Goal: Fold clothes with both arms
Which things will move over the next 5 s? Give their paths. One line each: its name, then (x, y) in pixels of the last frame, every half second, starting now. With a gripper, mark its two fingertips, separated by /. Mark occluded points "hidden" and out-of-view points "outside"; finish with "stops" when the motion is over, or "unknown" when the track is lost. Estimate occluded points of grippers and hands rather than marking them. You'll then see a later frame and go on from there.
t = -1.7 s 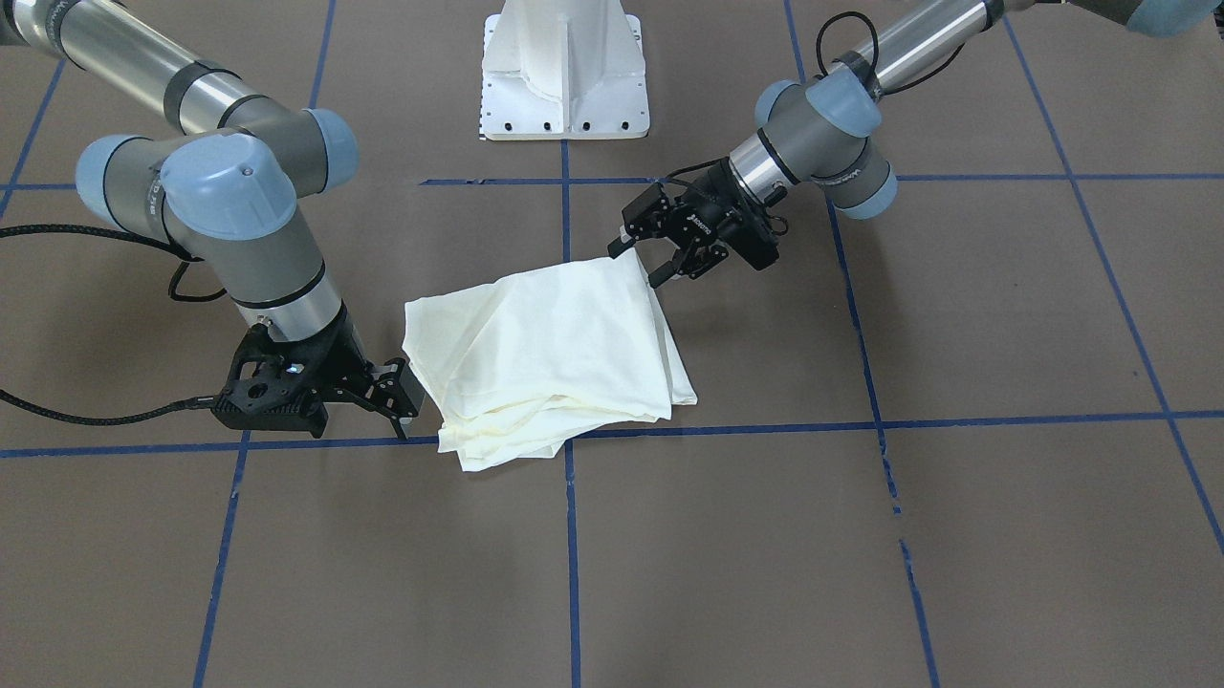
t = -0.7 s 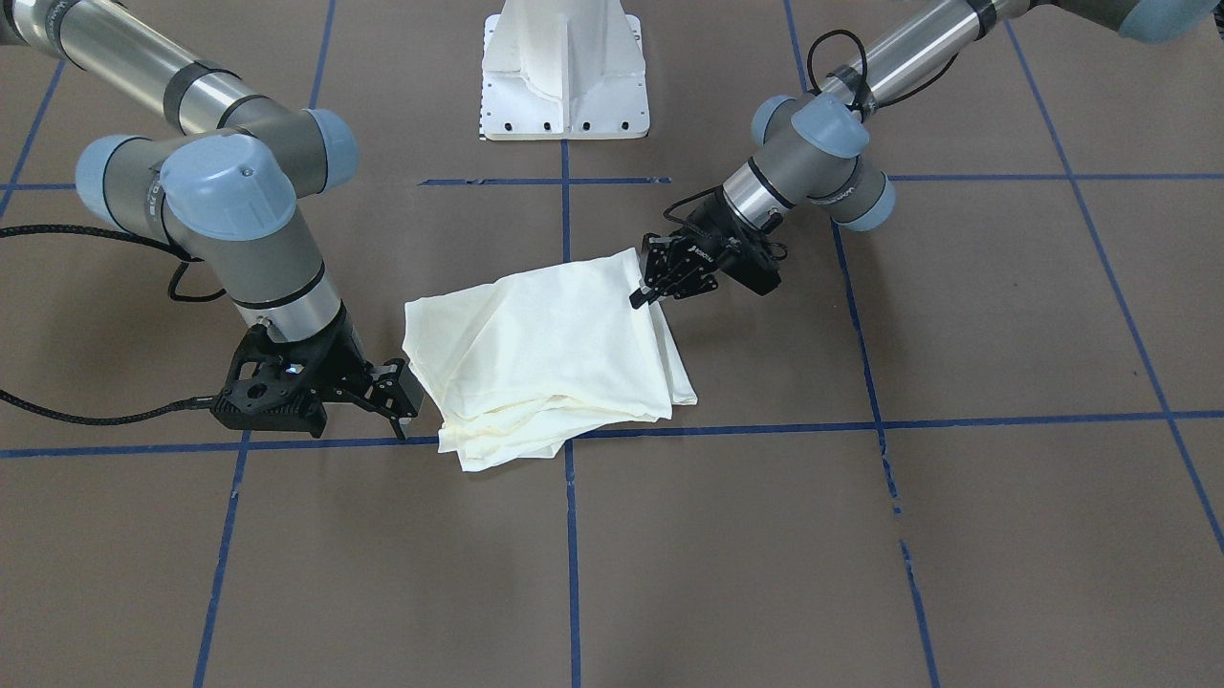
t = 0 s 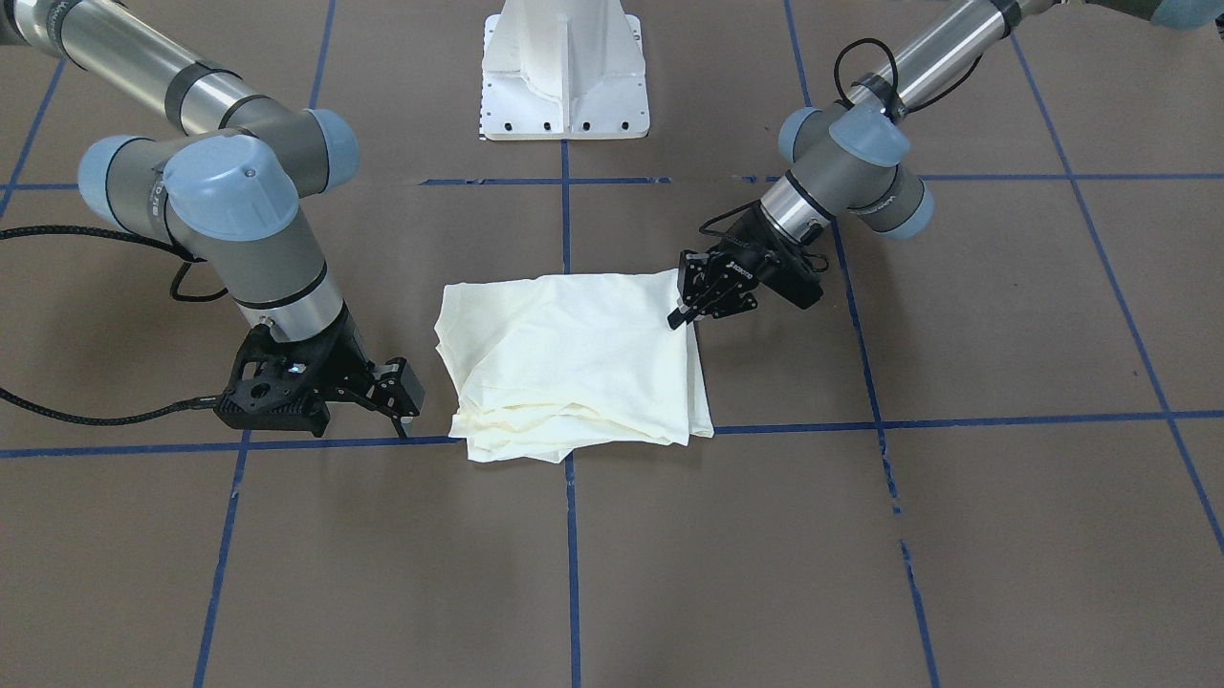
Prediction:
robot's left gripper: (672, 327)/(671, 327) (720, 344)/(708, 337) (725, 341)/(679, 314) (684, 320)/(640, 295) (690, 316)/(647, 294) (703, 316)/(659, 295) (697, 309)/(653, 288) (744, 330)/(690, 305) (880, 314)/(806, 284) (1145, 295)/(1046, 265) outside/(1178, 247)
robot's right gripper: (404, 433)/(326, 431) (404, 433)/(327, 431) (404, 432)/(327, 430) (402, 432)/(324, 430) (401, 428)/(323, 427) (400, 427)/(323, 425) (399, 427)/(322, 425) (336, 424)/(254, 421) (78, 357)/outside outside outside

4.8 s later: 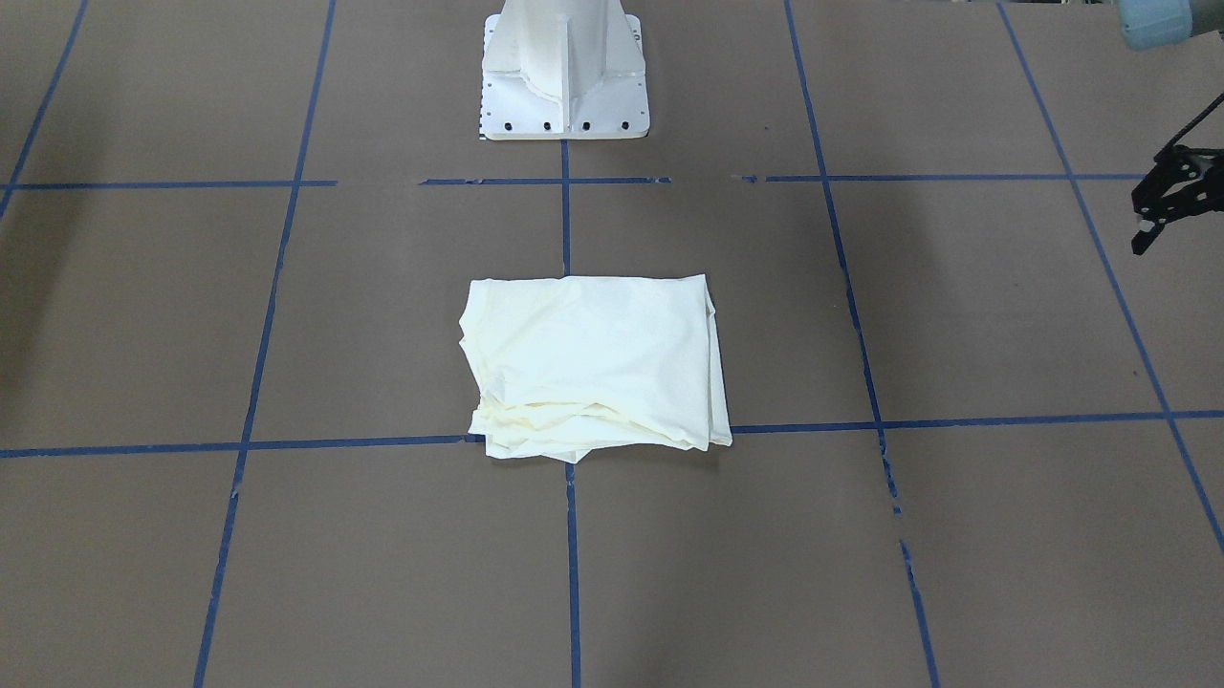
robot's left gripper: outside/(1142, 251) outside/(1186, 224) outside/(1218, 183) outside stops

